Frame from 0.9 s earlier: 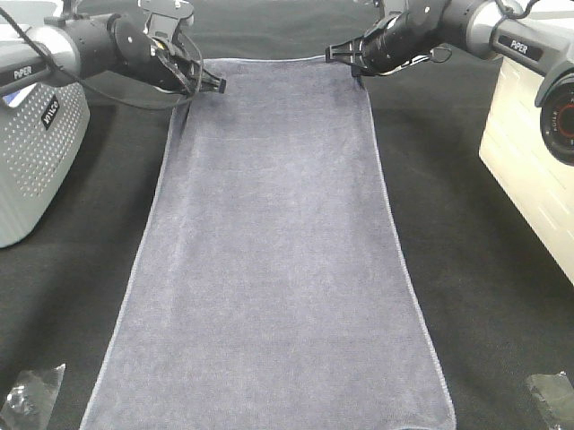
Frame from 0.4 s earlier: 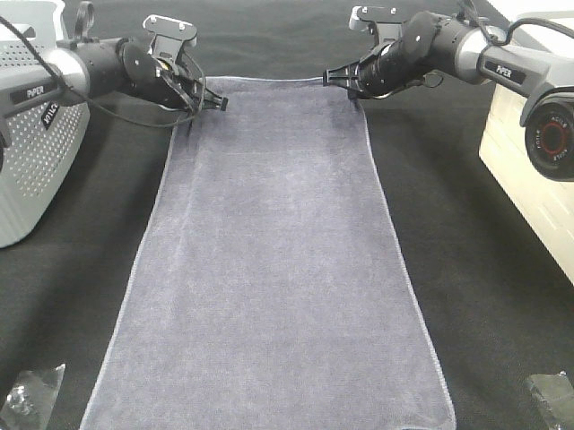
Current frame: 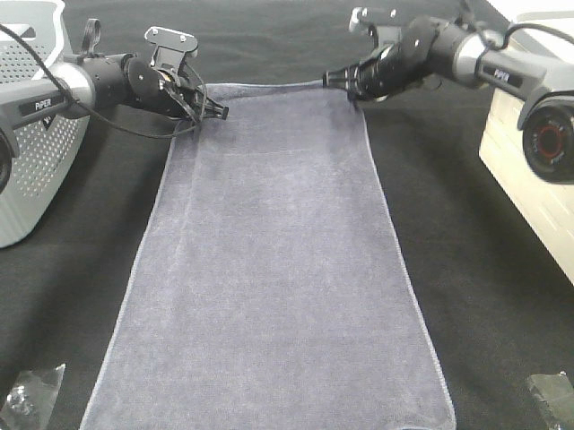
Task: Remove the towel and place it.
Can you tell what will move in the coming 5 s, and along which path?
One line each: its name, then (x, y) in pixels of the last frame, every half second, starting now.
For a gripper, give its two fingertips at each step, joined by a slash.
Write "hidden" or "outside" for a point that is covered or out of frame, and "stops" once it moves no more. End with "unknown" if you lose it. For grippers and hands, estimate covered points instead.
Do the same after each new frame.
left gripper: (199, 118)/(199, 118) (200, 117)/(198, 116) (206, 117)/(192, 116) (214, 106)/(200, 105) (190, 47)/(181, 45) outside outside outside outside outside outside
right gripper: (350, 96)/(350, 96) (346, 105)/(348, 106) (335, 102)/(348, 105) (334, 94)/(347, 93) (352, 17)/(362, 11) outside outside outside outside outside outside

